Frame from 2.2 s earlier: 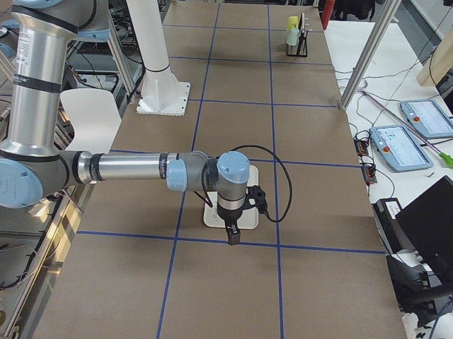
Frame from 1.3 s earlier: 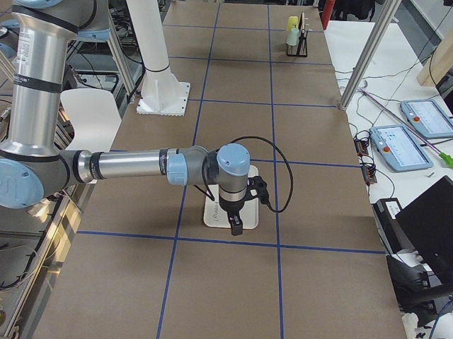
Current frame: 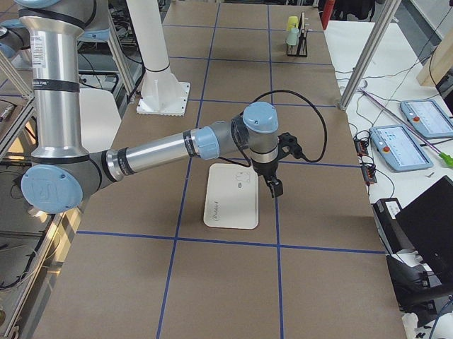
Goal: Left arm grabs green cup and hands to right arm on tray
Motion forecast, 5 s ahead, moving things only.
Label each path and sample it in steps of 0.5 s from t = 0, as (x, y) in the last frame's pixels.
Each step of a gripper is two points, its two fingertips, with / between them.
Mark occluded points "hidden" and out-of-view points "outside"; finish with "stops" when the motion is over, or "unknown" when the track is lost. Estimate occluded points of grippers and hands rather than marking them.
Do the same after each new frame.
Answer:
pale green cup: (292, 37) (292, 37) (292, 37) (292, 37) (292, 37) (292, 37) (292, 37) (293, 37) (293, 35) (294, 27) (294, 20)
robot's left gripper: outside outside (289, 7)/(285, 13) (291, 19)/(288, 25) (294, 26)/(292, 33) (296, 30)/(293, 38) (295, 31)/(292, 39) (294, 32)/(292, 39) (296, 31)/(294, 37) (298, 22)/(296, 28) (293, 13)/(291, 18)
robot's right gripper: (263, 174)/(277, 193) (271, 165)/(283, 184) (274, 148)/(284, 167) (274, 145)/(284, 163) (273, 144)/(284, 162) (273, 144)/(284, 162) (273, 144)/(284, 162) (273, 144)/(284, 162) (273, 143)/(284, 161) stops

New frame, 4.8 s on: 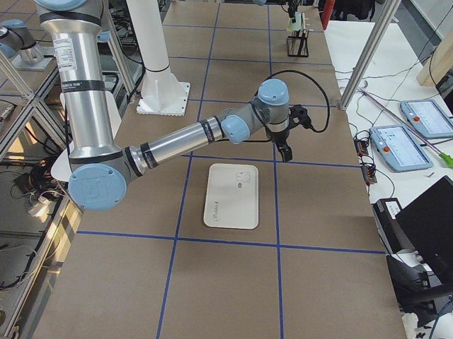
pale green cup: (294, 22) (292, 17) (289, 14) (283, 14) (276, 15) (268, 15) (259, 12) (250, 10) (244, 9) (240, 10) (238, 10)
robot's left gripper: (296, 17)/(294, 23) (291, 10)/(289, 15) (289, 14)/(289, 18) (283, 19)/(284, 20) (275, 19)/(277, 18) (267, 13)/(269, 8) (256, 10)/(258, 2) (248, 10)/outside (243, 10)/outside (237, 13)/(238, 3) (235, 13)/(236, 2)
robot's right gripper: (275, 142)/(285, 160) (276, 135)/(286, 153) (280, 111)/(287, 129) (281, 83)/(285, 102) (275, 61)/(277, 83) (265, 41)/(268, 63) (254, 18)/(256, 40) (245, 4)/(246, 25) outside/(240, 19) stops

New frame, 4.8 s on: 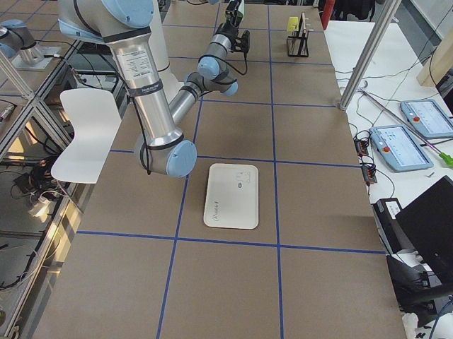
pale green cup: (238, 10) (238, 10) (238, 10) (239, 11) (239, 11) (239, 12) (239, 12) (239, 13) (239, 13) (242, 19) (251, 34)
robot's left gripper: (235, 14)/(237, 3) (235, 13)/(236, 2) (236, 14)/(238, 3) (237, 15)/(239, 5) (237, 17)/(239, 6) (237, 17)/(240, 6) (238, 17)/(240, 6) (237, 17)/(239, 6) (237, 17)/(239, 2) (238, 18)/(239, 3) (242, 23)/(243, 9)
robot's right gripper: (240, 0)/(240, 17) (240, 1)/(241, 17) (240, 1)/(241, 17) (241, 4)/(242, 17) (242, 7)/(242, 16) (242, 8)/(242, 14) (241, 6)/(242, 13) (241, 8)/(242, 11) (241, 8)/(241, 10) (242, 12)/(242, 13) (258, 30)/(258, 31)

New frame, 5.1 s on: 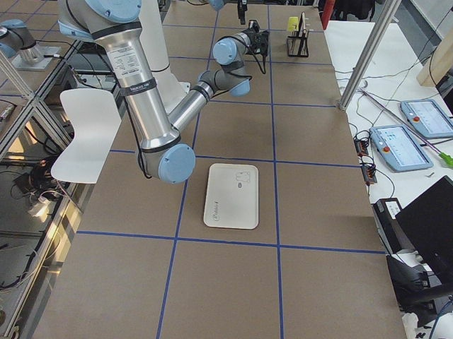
pale green cup: (253, 36) (267, 64) (276, 91) (272, 112) (263, 131) (256, 148) (253, 163) (250, 175) (246, 181) stops
robot's left gripper: (243, 24)/(244, 12) (248, 36)/(248, 30) (257, 40)/(255, 41) (262, 28)/(259, 34) (260, 7)/(257, 16) outside/(252, 7) outside/(246, 4) outside/(245, 0) stops
robot's right gripper: (260, 33)/(260, 34) (271, 59)/(271, 60) (278, 83)/(278, 84) (276, 103)/(276, 104) (263, 125)/(263, 126) (255, 138)/(256, 139) (255, 158)/(255, 159) (248, 166)/(248, 167) (245, 174)/(245, 174) (247, 171)/(248, 176) (249, 159)/(253, 176)

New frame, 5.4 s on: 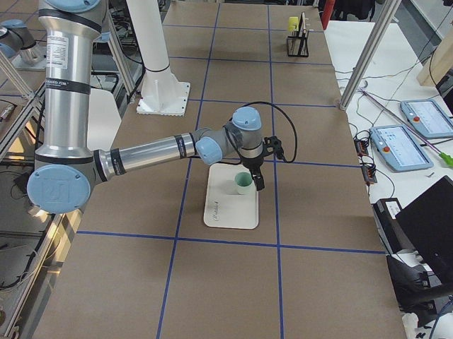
robot's right gripper: (252, 170)/(259, 188) (239, 197)/(246, 218) (223, 218)/(226, 241) stops

